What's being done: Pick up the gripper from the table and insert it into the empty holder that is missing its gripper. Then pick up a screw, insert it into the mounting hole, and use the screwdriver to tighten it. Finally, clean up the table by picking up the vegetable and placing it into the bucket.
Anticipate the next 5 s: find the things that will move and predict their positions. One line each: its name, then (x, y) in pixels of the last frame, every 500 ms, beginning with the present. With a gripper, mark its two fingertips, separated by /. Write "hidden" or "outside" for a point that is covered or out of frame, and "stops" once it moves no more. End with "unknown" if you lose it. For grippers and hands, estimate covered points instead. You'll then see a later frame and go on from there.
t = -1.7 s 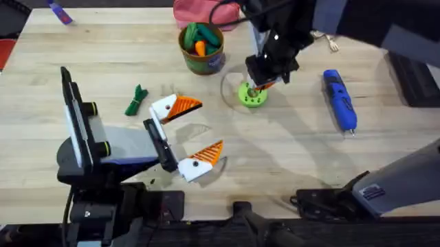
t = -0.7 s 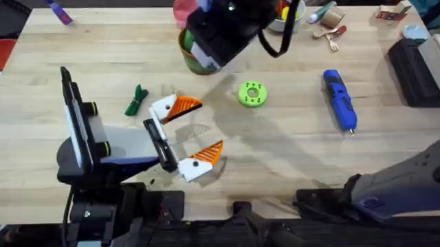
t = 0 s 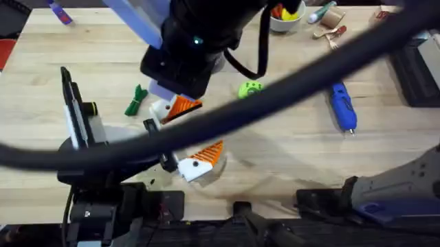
right gripper: (169, 90)/(173, 93) (169, 99)/(172, 102) (169, 102)/(172, 105) (167, 104)/(171, 106) (166, 104)/(170, 106) (166, 105)/(170, 107) (166, 105)/(169, 108) (164, 106)/(168, 108) (166, 97)/(164, 113) (169, 87)/(159, 119) (205, 71)/(190, 103)

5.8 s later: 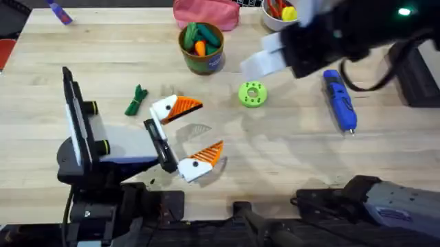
small black screw: (168, 107) (168, 107) (170, 111) (177, 126) stops
blue electric screwdriver: (340, 101) (340, 101) (340, 101) (340, 101) (340, 101) (340, 101) (341, 101) (341, 101) (343, 86) (345, 61) (348, 37)
left gripper: (203, 104)/(223, 140) (203, 104)/(223, 140) (205, 108)/(221, 136) (212, 121)/(212, 122) stops
right gripper: (269, 45)/(245, 73) (289, 44)/(270, 72) (304, 44)/(291, 72) (314, 51)/(298, 74) (357, 67)/(318, 69) (369, 77)/(327, 72) (360, 84)/(328, 80) (351, 90)/(330, 89) (351, 74)/(334, 73) (357, 43)/(340, 42) (363, 12)/(346, 10)

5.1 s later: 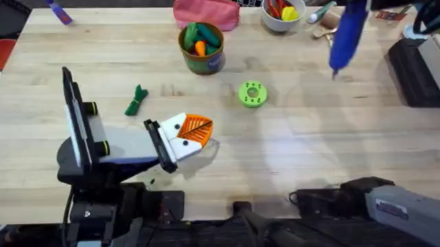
blue electric screwdriver: (349, 32) (296, 10) (238, 11) (186, 35) (154, 56) (138, 59) (135, 60) (134, 63) (132, 66) stops
right gripper: (364, 5)/(347, 4) outside outside outside (141, 9)/(127, 29) (129, 22)/(117, 56) (127, 28)/(116, 62) (128, 33)/(117, 67) (129, 38)/(118, 71) stops

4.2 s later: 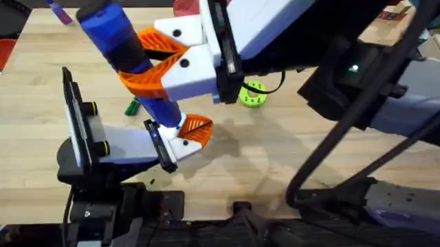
small black screw: (177, 126) (177, 126) (177, 126) (177, 126) (177, 126) (177, 126) (177, 126) (177, 126) (177, 126) (174, 119) (168, 107)
blue electric screwdriver: (132, 67) (131, 66) (130, 66) (150, 61) (200, 50) (250, 39) (313, 57) (327, 67) (321, 88) (316, 87) (315, 87)
left gripper: (212, 121)/(212, 122) (212, 121)/(212, 122) (212, 121)/(212, 122) (212, 121)/(212, 122) (212, 121)/(212, 122) (212, 121)/(212, 122) (212, 121)/(212, 122) (212, 121)/(212, 122) (212, 121)/(212, 122) (208, 114)/(217, 130) (188, 98)/(213, 131)
right gripper: (129, 40)/(119, 73) (128, 40)/(118, 72) (128, 40)/(117, 72) (145, 35)/(134, 64) (188, 21)/(177, 45) (231, 8)/(220, 26) (295, 47)/(286, 64) (312, 55)/(304, 71) (311, 71)/(302, 98) (303, 48)/(291, 90) (300, 28)/(285, 63)

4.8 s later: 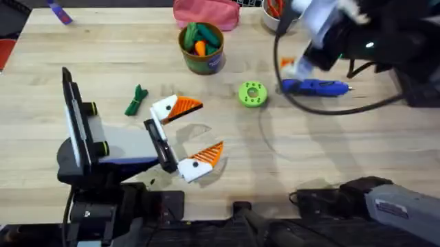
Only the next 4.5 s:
green toy vegetable bundle: (136, 101) hidden hidden hidden (136, 101) (135, 101) (134, 101) (132, 50) (188, 16) (195, 34)
left gripper: (203, 104)/(223, 141) (165, 90)/(197, 115) (127, 75)/(171, 88) (106, 72)/(152, 78) (110, 87)/(145, 94) (118, 96)/(141, 102) (129, 101)/(139, 104) (130, 51)/(137, 54) (185, 16)/(192, 19) (188, 33)/(209, 39)
right gripper: (297, 25)/(282, 63) (305, 31)/(290, 64) (314, 36)/(298, 64) (319, 40)/(302, 65) stops

